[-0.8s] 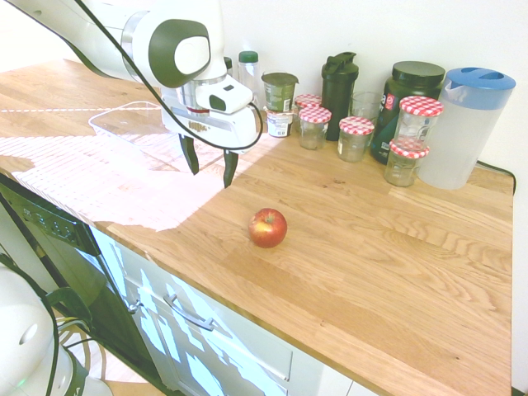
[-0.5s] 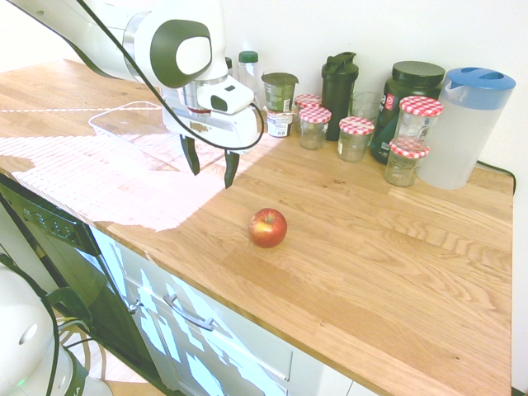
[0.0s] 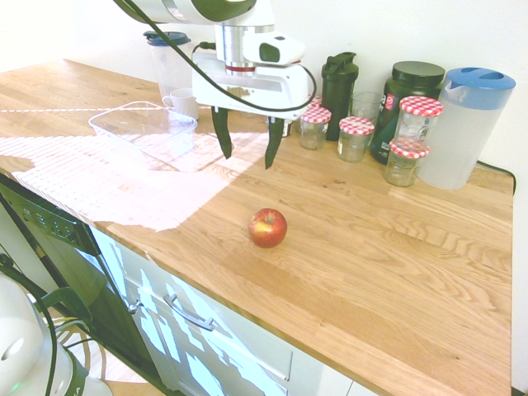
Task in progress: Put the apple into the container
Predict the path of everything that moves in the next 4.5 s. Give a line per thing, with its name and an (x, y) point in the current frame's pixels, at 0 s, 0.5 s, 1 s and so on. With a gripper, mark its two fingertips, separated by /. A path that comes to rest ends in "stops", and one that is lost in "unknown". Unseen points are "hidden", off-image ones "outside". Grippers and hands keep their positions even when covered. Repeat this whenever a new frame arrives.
red apple: (267, 228) (267, 228) (267, 228) (267, 227) (265, 226) (264, 205) (263, 159) (179, 111) (148, 123) (149, 134)
gripper: (276, 168)/(237, 158) (294, 214)/(249, 201) (290, 231)/(246, 220) (290, 235)/(248, 226) (286, 235)/(249, 227) (289, 229)/(257, 222) (283, 161)/(252, 156) (192, 111)/(166, 110) (159, 126)/(136, 124) (163, 138)/(140, 136)

